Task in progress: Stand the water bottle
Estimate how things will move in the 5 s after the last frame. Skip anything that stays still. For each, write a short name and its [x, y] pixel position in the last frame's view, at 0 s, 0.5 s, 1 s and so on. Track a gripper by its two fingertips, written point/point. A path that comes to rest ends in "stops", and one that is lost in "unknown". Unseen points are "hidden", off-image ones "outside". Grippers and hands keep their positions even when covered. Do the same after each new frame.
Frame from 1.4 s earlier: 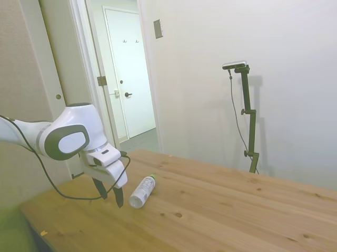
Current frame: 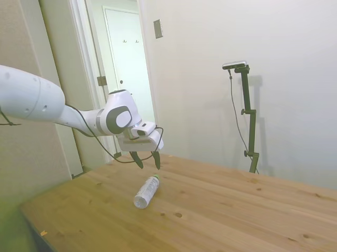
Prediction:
white water bottle with green cap: [147, 192] [147, 192] [147, 192] [147, 192] [147, 192] [149, 190] [154, 177] [166, 169] [187, 161] [199, 155] [200, 157]
gripper: [159, 167]/[144, 167] [162, 172]/[148, 171] [163, 178]/[149, 178] [166, 180]/[152, 179] [164, 181]/[156, 180] [164, 180]/[161, 180] [172, 162]/[169, 161] [176, 149]/[174, 148] [195, 143]/[194, 142] [201, 137]/[201, 136] [201, 140]/[201, 139]

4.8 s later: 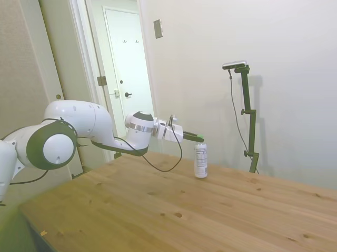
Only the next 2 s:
gripper: [202, 140]/[202, 139] [200, 141]/[199, 140] [200, 142]/[199, 140] [197, 144]/[196, 140] [173, 145]/[169, 142]

